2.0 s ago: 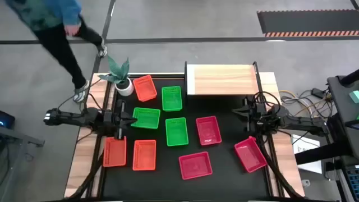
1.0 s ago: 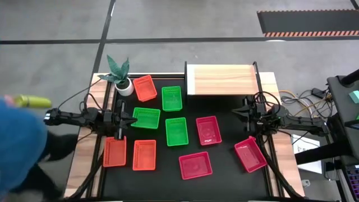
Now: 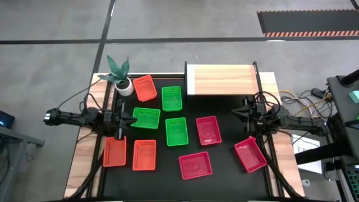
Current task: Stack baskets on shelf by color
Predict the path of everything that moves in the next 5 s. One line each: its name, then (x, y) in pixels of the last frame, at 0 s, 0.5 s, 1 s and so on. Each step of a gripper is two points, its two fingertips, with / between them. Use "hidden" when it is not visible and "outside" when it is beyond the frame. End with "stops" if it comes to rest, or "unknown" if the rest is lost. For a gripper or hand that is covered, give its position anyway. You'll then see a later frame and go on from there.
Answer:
left gripper: (137, 119)/(137, 120) (135, 117)/(135, 119) (132, 116)/(132, 117) (132, 114)/(132, 115) (136, 112)/(136, 113) (162, 126)/(162, 128) (164, 146)/(161, 152) (155, 156)/(155, 163) (146, 166)/(148, 173) (145, 164)/(146, 171) (146, 167)/(146, 170)
right gripper: (232, 110)/(232, 111) (232, 110)/(232, 111) (232, 110)/(232, 111) (235, 110)/(235, 111) (243, 109)/(243, 110) stops

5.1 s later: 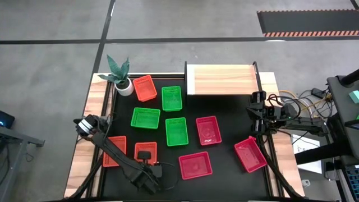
orange plastic basket: (145, 157) (168, 149) (187, 139) (192, 117) (197, 95) (201, 77) stops
left gripper: (146, 168)/(146, 169) (165, 159)/(165, 161) (182, 148)/(182, 150) (188, 126)/(188, 128) (195, 104)/(195, 106) (200, 87)/(200, 89) (200, 87)/(199, 92) (193, 98)/(192, 103) (186, 109)/(185, 114) (170, 107)/(170, 113) (170, 107)/(170, 113)
right gripper: (246, 108)/(246, 109) (246, 108)/(246, 109) (246, 108)/(246, 109) (245, 108)/(245, 109) (244, 108)/(244, 109) (244, 108)/(244, 109) (242, 107)/(242, 108) (231, 102)/(231, 103) (220, 97)/(220, 98) (219, 83)/(219, 84) (220, 75)/(220, 76)

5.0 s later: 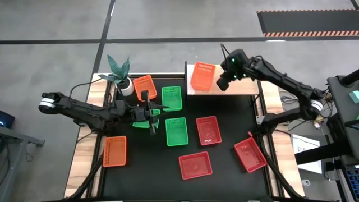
right gripper: (220, 75)/(220, 76) (214, 68)/(214, 70) (212, 66)/(212, 67) (217, 79)/(217, 80) (216, 109)/(216, 111) (213, 116)/(211, 129) (213, 121)/(214, 130) (213, 125)/(217, 131) (214, 129)/(220, 131) (217, 130)/(219, 131) (217, 129)/(218, 130)

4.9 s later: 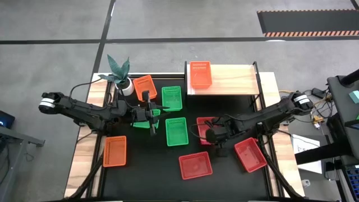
red plastic basket: (208, 131) (205, 125) (213, 102) (225, 80) (225, 74) (227, 71) (225, 74) stops
right gripper: (217, 130)/(219, 131) (215, 125)/(217, 125) (223, 104)/(224, 104) (233, 83)/(235, 83) (234, 76)/(236, 77) (234, 73)/(236, 74) (233, 76)/(234, 76) (233, 76)/(234, 76) (232, 77)/(234, 78) (230, 78)/(235, 79) (229, 81)/(234, 86)

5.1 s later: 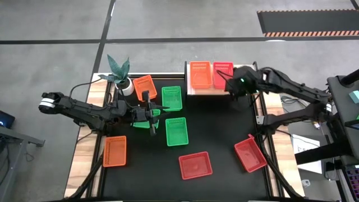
green plastic basket: (177, 132) (177, 132) (177, 132) (177, 132) (177, 132) (177, 132) (177, 132) (176, 132) (180, 129) (186, 123) (207, 99)
right gripper: (229, 82)/(233, 87) (220, 101)/(219, 109) (205, 107)/(206, 120) (189, 122)/(192, 132) (184, 126)/(190, 133) (181, 131)/(188, 134) (182, 133)/(188, 135) (184, 134)/(187, 135) (188, 130)/(190, 131) (195, 123)/(196, 124) (217, 101)/(218, 102)

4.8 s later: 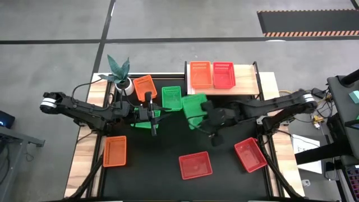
green plastic basket: (197, 111) (222, 82) (236, 75) (242, 75) (247, 78) (248, 82) (249, 83) (249, 84) (248, 83) stops
right gripper: (206, 112)/(208, 112) (232, 85)/(233, 86) (246, 79)/(247, 79) (251, 79)/(253, 79) (255, 81)/(257, 82) (256, 85)/(258, 86) stops

